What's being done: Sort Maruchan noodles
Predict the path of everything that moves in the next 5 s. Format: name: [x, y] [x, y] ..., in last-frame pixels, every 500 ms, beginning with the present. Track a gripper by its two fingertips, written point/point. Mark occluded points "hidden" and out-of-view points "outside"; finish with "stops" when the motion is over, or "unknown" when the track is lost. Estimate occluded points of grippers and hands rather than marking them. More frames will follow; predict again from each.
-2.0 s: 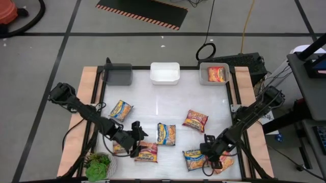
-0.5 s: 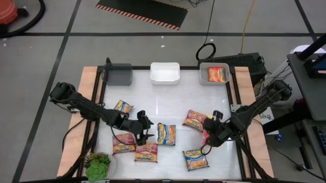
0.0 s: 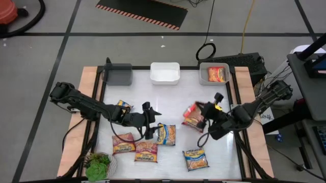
orange ramen packet: [194, 111] [184, 103] [180, 104] [176, 106] [175, 105] [175, 105] [178, 108] [180, 115] [179, 118] [178, 121] [177, 121]
robot's left gripper: [162, 114]/[163, 126] [161, 103]/[166, 115] [167, 105]/[172, 119] [167, 97]/[174, 110] [167, 99]/[173, 110] [169, 102]/[171, 107] [169, 106]/[171, 110] [171, 114]/[172, 119] [171, 114]/[171, 119] [171, 118]/[171, 123] [171, 117]/[171, 122]
robot's right gripper: [196, 102]/[196, 102] [186, 94]/[186, 94] [181, 95]/[181, 95] [175, 99]/[175, 99] [174, 100]/[174, 100] [171, 104]/[171, 104] [179, 106]/[180, 103] [184, 119]/[184, 112] [178, 122]/[179, 111] [182, 119]/[183, 108] [181, 126]/[181, 115]

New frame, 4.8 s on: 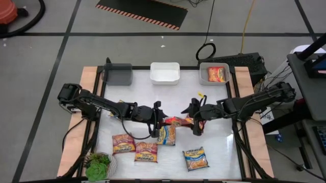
orange ramen packet: [177, 121] [177, 119] [177, 119] [178, 111] [179, 102] [182, 91] [194, 69] [204, 63] [207, 65] [207, 68] [207, 68]
robot's left gripper: [171, 118]/[171, 123] [173, 117]/[173, 122] [172, 117]/[172, 122] [172, 116]/[172, 122] [168, 104]/[172, 116] [153, 98]/[159, 110] [151, 99]/[156, 111] [151, 100]/[157, 112] [152, 100]/[158, 112] [149, 101]/[154, 113] [148, 102]/[153, 115]
robot's right gripper: [181, 126]/[181, 114] [177, 124]/[177, 113] [179, 120]/[179, 113] [179, 118]/[179, 115] [179, 111]/[179, 107] [185, 92]/[186, 89] [195, 71]/[197, 70] [209, 66]/[212, 65] [207, 69]/[210, 69] [208, 72]/[212, 72] [209, 72]/[213, 72]

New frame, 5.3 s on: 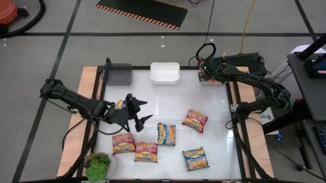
robot's left gripper: [148, 102]/[153, 115] [148, 103]/[153, 115] [148, 103]/[153, 115] [148, 103]/[153, 115] [148, 103]/[153, 115] [148, 103]/[153, 115] [147, 103]/[152, 116] [148, 99]/[153, 111] [150, 97]/[156, 109] stops
robot's right gripper: [208, 73]/[213, 72] [208, 75]/[212, 74] [206, 75]/[212, 73] [202, 73]/[207, 71] [203, 70]/[206, 69] [203, 67]/[207, 65] [207, 67]/[211, 66] [213, 69]/[216, 69] [210, 69]/[214, 69] [207, 68]/[210, 68] [206, 70]/[209, 70]

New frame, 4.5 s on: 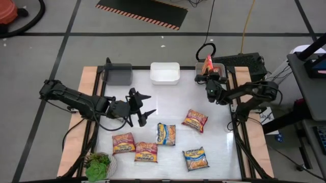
orange ramen packet: [207, 66] [207, 68] [206, 70] [205, 72] [205, 72] [205, 72] [205, 72] [205, 72] [209, 72] stops
robot's left gripper: [152, 97]/[156, 109] [152, 97]/[156, 109] [151, 97]/[156, 110] [150, 97]/[155, 110] [150, 97]/[155, 110] [150, 97]/[155, 110] [150, 97]/[155, 110] [150, 97]/[155, 110] [149, 98]/[154, 110] [149, 98]/[154, 111] [151, 105]/[154, 118]
robot's right gripper: [207, 68]/[210, 68] [206, 70]/[209, 70] [204, 70]/[209, 71] [195, 78]/[201, 77] [191, 79]/[196, 78] [189, 77]/[191, 77] [192, 76]/[192, 76] [194, 76]/[195, 76] [198, 76]/[198, 76] [196, 77]/[196, 77] [185, 95]/[185, 95]

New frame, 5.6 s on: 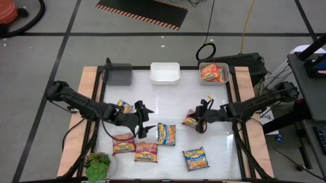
dark red ramen packet: [196, 120] [196, 120] [196, 120] [195, 120] [192, 120] [190, 120] [189, 122] [189, 123] [186, 122] [184, 118] [177, 124]
robot's left gripper: [154, 112]/[156, 125] [155, 116]/[155, 129] [154, 118]/[155, 131] [154, 118]/[154, 132] [154, 118]/[154, 132] [154, 118]/[154, 132] [154, 118]/[154, 132] [154, 118]/[154, 132] [155, 117]/[155, 130] [156, 109]/[159, 122] [162, 112]/[164, 125]
robot's right gripper: [188, 116]/[188, 116] [198, 114]/[198, 114] [207, 113]/[207, 113] [206, 120]/[209, 117] [200, 117]/[204, 113] [202, 119]/[206, 115] [197, 122]/[200, 118] [197, 121]/[198, 119] [195, 119]/[195, 119] [192, 117]/[192, 117] [184, 123]/[184, 123]

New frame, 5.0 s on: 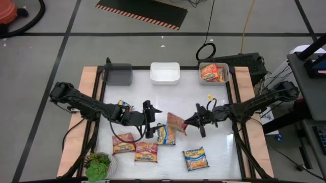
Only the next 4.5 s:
dark red ramen packet: [177, 124] [169, 132] [163, 134] [162, 134] [163, 132] [165, 130] [167, 127] [169, 123] stops
robot's left gripper: [162, 112]/[164, 125] [163, 121]/[161, 135] [162, 125]/[161, 137] [160, 124]/[159, 137] [161, 124]/[160, 132] [161, 126]/[161, 131] [166, 126]/[165, 132] [165, 120]/[166, 127] stops
robot's right gripper: [184, 123]/[184, 123] [173, 131]/[173, 131] [167, 131]/[167, 131] [167, 131]/[167, 131] [167, 130]/[167, 130] [168, 127]/[168, 126] [181, 124]/[182, 119] [189, 121]/[189, 114] [181, 128]/[182, 119] [174, 133]/[174, 124]

